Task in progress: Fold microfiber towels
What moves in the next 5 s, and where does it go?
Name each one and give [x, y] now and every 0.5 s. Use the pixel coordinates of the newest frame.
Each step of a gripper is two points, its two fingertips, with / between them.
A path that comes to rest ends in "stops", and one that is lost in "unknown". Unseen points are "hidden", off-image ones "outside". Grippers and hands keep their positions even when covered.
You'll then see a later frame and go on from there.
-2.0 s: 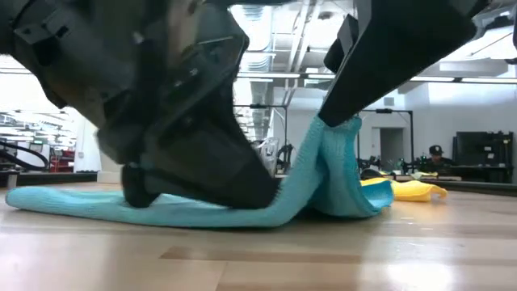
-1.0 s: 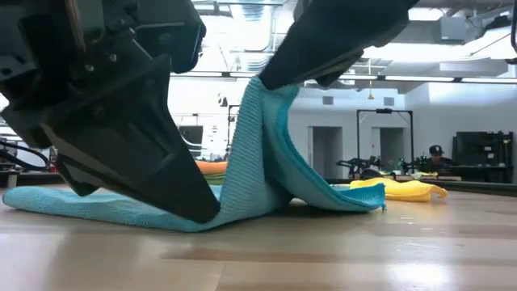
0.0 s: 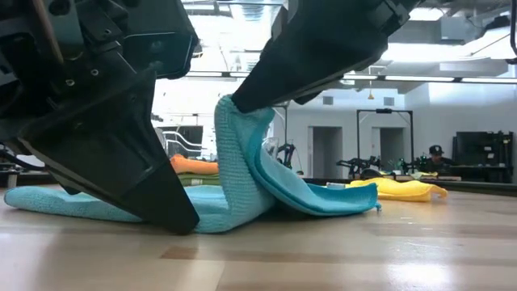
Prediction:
blue microfiber towel: [208, 195] [204, 201] [202, 203] [203, 201] [205, 199] [208, 197] [213, 197] [221, 199] [235, 205] [238, 210] [238, 211]
robot's left gripper: [177, 236]/[177, 236] [171, 241]/[171, 241] [168, 243]/[168, 243] [151, 146]/[151, 146] [182, 113]/[182, 113] [177, 127]/[177, 127] [174, 134]/[174, 134] [174, 138]/[174, 138] [173, 140]/[173, 140] [172, 140]/[172, 140] [168, 141]/[168, 141]
robot's right gripper: [241, 107]/[240, 108] [231, 160]/[230, 161] [206, 163]/[206, 164] [197, 165]/[201, 168] [212, 150]/[215, 159] [403, 156]/[379, 159] [396, 224]/[375, 219] [381, 210]/[381, 210] [323, 150]/[323, 150] [375, 162]/[367, 164] [380, 173]/[367, 175]

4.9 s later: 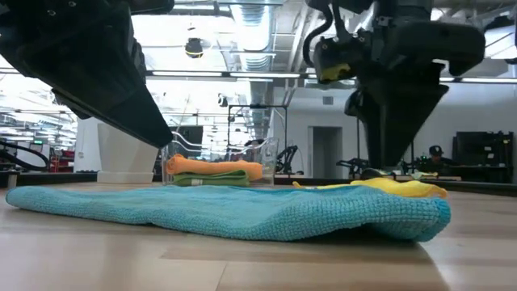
blue microfiber towel: [238, 211] [238, 211] [254, 208] [271, 205] [257, 198] [249, 199] [224, 198] [199, 197] [174, 196] [162, 197] [156, 198]
robot's left gripper: [168, 141]/[168, 141] [163, 142]/[163, 142] [176, 133]/[176, 133] [206, 140]/[206, 140] [263, 202]/[263, 202] [214, 246]/[214, 246] [208, 254]/[208, 254] [207, 247]/[207, 247] [206, 248]/[206, 248] [192, 233]/[192, 233] [162, 129]/[162, 129]
robot's right gripper: [392, 167]/[377, 169] [398, 222]/[383, 217] [392, 187]/[391, 187] [357, 165]/[357, 166] [325, 159]/[325, 161] [329, 148]/[329, 149] [280, 135]/[281, 137] [255, 142]/[257, 144] [239, 132]/[244, 141] [239, 94]/[250, 121] [244, 101]/[250, 120]

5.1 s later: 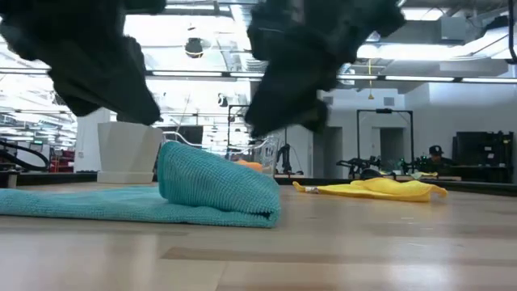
robot's left gripper: [155, 120]/[155, 120] [203, 120]/[203, 120] [195, 127]/[195, 127] [193, 135]/[193, 135] [198, 139]/[198, 139] [201, 174]/[201, 174] [206, 168]/[206, 168] [209, 169]/[208, 171] [204, 190]/[203, 191] [218, 171]/[218, 171] [209, 169]/[209, 169]
robot's right gripper: [246, 121]/[253, 137] [259, 111]/[265, 128] [261, 160]/[270, 171] [239, 195]/[251, 204] [231, 217]/[244, 224] [230, 217]/[243, 225] [229, 217]/[242, 226] [229, 218]/[242, 226] [229, 218]/[242, 227] [227, 218]/[240, 227] [215, 170]/[227, 185]

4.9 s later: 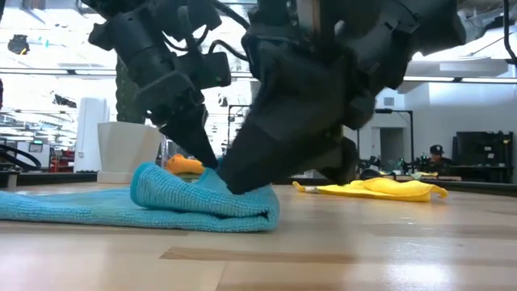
robot's left gripper: [215, 166]/[215, 166] [195, 155]/[195, 155] [192, 158]/[191, 158] [172, 161]/[168, 158] [166, 164]/[163, 162] [174, 181]/[176, 180] [178, 181]/[178, 181] [193, 164]/[193, 164] [153, 144]/[153, 144] [143, 194]/[143, 194] [147, 197]/[147, 197]
robot's right gripper: [223, 179]/[235, 194] [211, 166]/[223, 179] [219, 178]/[231, 189] [206, 162]/[216, 174] [187, 140]/[197, 152] [199, 155]/[208, 165] [202, 159]/[211, 169] [201, 158]/[211, 169] [181, 108]/[190, 116] [169, 136]/[177, 139] [173, 152]/[181, 154]

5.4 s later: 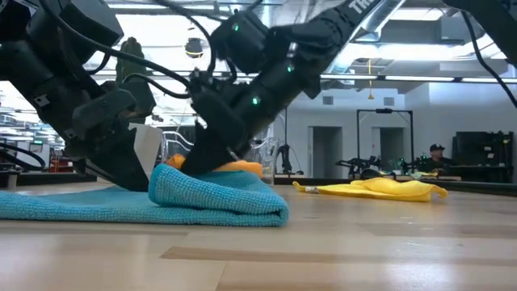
robot's right gripper: [175, 178]/[182, 178] [182, 197]/[186, 195] [189, 183]/[190, 183] [203, 193]/[208, 193] [204, 174]/[212, 176] [252, 140]/[258, 149] [215, 183]/[219, 187] [193, 193]/[195, 194] [186, 203]/[188, 203] [179, 136]/[180, 137] [185, 203]/[186, 203]

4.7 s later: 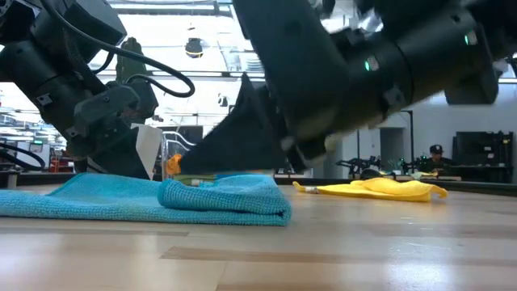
robot's left gripper: [149, 196]/[149, 196] [151, 194]/[151, 194] [151, 194]/[151, 194] [152, 194]/[152, 194] [151, 194]/[151, 194] [152, 194]/[152, 194] [153, 194]/[153, 194] [165, 193]/[165, 193] [170, 190]/[170, 190] [167, 192]/[167, 192] [178, 167]/[178, 167]
robot's right gripper: [182, 166]/[184, 166] [190, 213]/[192, 213] [153, 152]/[156, 154] [160, 211]/[163, 211] [210, 107]/[212, 107] [220, 186]/[221, 186] [203, 91]/[204, 92] [193, 178]/[195, 179] [178, 111]/[180, 113] [160, 212]/[163, 212] [163, 222]/[166, 222]

